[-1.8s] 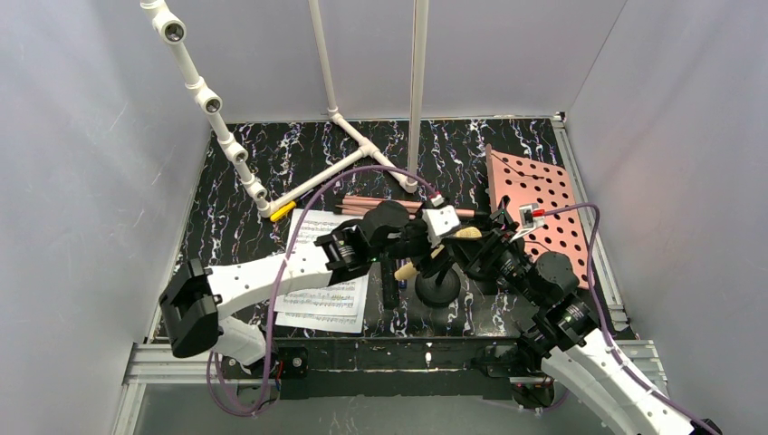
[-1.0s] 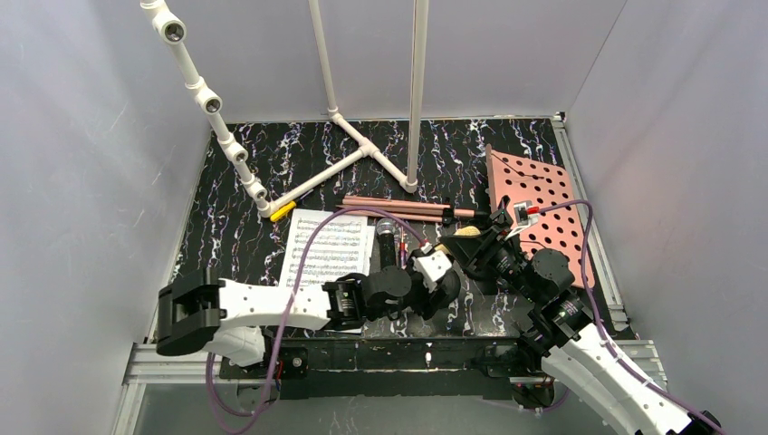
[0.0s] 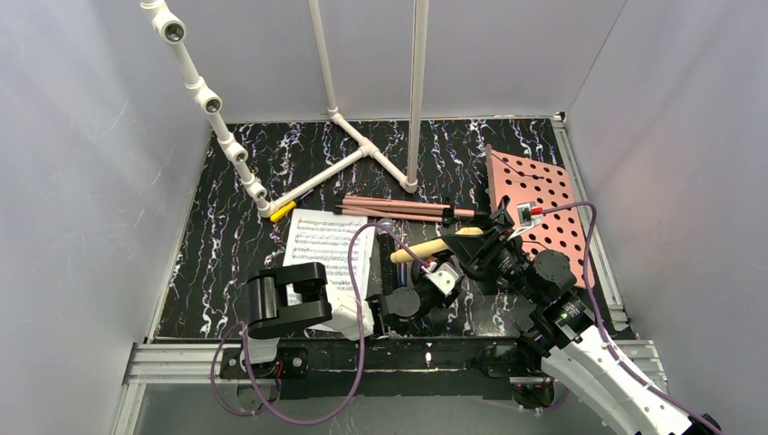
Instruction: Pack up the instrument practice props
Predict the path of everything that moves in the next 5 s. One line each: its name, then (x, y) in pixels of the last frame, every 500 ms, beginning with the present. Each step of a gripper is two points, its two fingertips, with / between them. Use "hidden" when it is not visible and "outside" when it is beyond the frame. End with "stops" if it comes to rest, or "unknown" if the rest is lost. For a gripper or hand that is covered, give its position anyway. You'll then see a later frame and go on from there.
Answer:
cream yellow microphone: (437, 245) (437, 244) (438, 243) (440, 243) (443, 243) (447, 244) (456, 245) (472, 248) (498, 242) (509, 239) (499, 237)
black round-base microphone stand: (439, 274) (439, 273) (439, 272) (439, 270) (440, 269) (441, 269) (442, 269) (442, 267) (433, 253) (429, 243) (431, 239)
robot's left gripper: (450, 260)/(463, 271) (433, 260)/(448, 271) (445, 251)/(460, 260) (448, 253)/(451, 255) (447, 254)/(450, 256) (448, 253)/(451, 255) (449, 254)/(452, 256) (449, 255)/(453, 257) (430, 237)/(434, 238) (430, 231)/(434, 232) (435, 227)/(443, 230)
robot's right gripper: (445, 235)/(456, 232) (446, 235)/(456, 233) (447, 233)/(458, 232) (450, 236)/(462, 235) (451, 241)/(464, 240) (460, 247)/(475, 246) (471, 252)/(487, 251) (486, 257)/(503, 255) (525, 255)/(542, 251) (526, 254)/(542, 249) (518, 250)/(533, 245)

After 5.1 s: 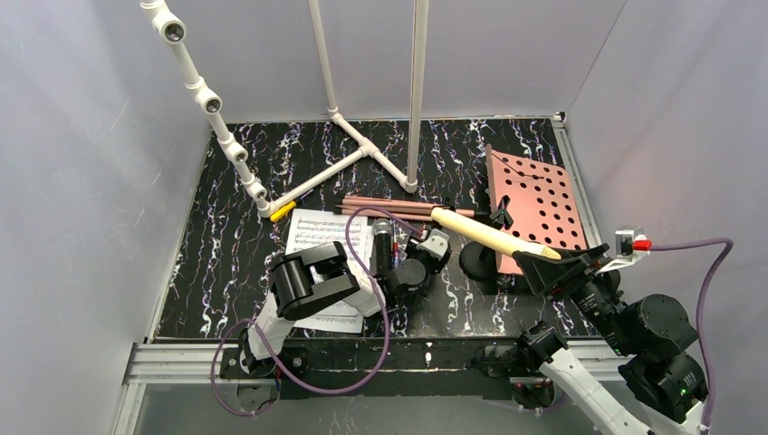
cream yellow microphone: (496, 237) (486, 233) (469, 233) (435, 247) (413, 260) (405, 268) (400, 269) (368, 259) (357, 261) (366, 263) (377, 265)
robot's left gripper: (429, 232)/(443, 239) (406, 229)/(438, 245) (356, 237)/(388, 257) (352, 235)/(373, 275) (392, 253)/(398, 290) (415, 268)/(417, 283) (413, 265)/(417, 278) (364, 249)/(373, 255) (353, 255)/(363, 255) (364, 258)/(374, 258) (377, 259)/(387, 259)
robot's right gripper: (516, 250)/(531, 245) (506, 246)/(521, 240) (489, 241)/(503, 235) (454, 247)/(467, 239) (435, 259)/(444, 248) (429, 267)/(436, 255) (429, 266)/(437, 255) (445, 257)/(466, 239) (483, 246)/(512, 233) (497, 246)/(528, 235) (495, 249)/(526, 239)

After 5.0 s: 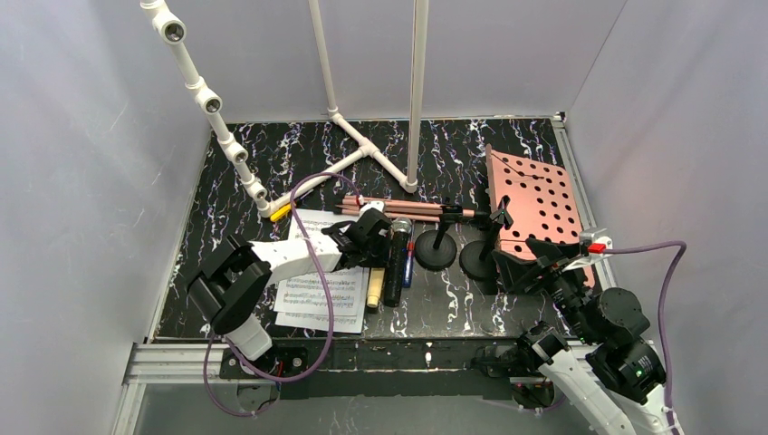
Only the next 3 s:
robot's left gripper: (378, 259)/(388, 259) (382, 262)/(392, 262) (382, 258)/(393, 257) (381, 261)/(393, 260) (368, 244)/(389, 242) (297, 222)/(329, 215) (215, 237)/(252, 228)
robot's right gripper: (495, 249)/(526, 239) (495, 249)/(526, 239) (495, 249)/(526, 239) (496, 249)/(527, 239) (496, 249)/(527, 239) (508, 243)/(543, 236) (540, 232)/(581, 237)

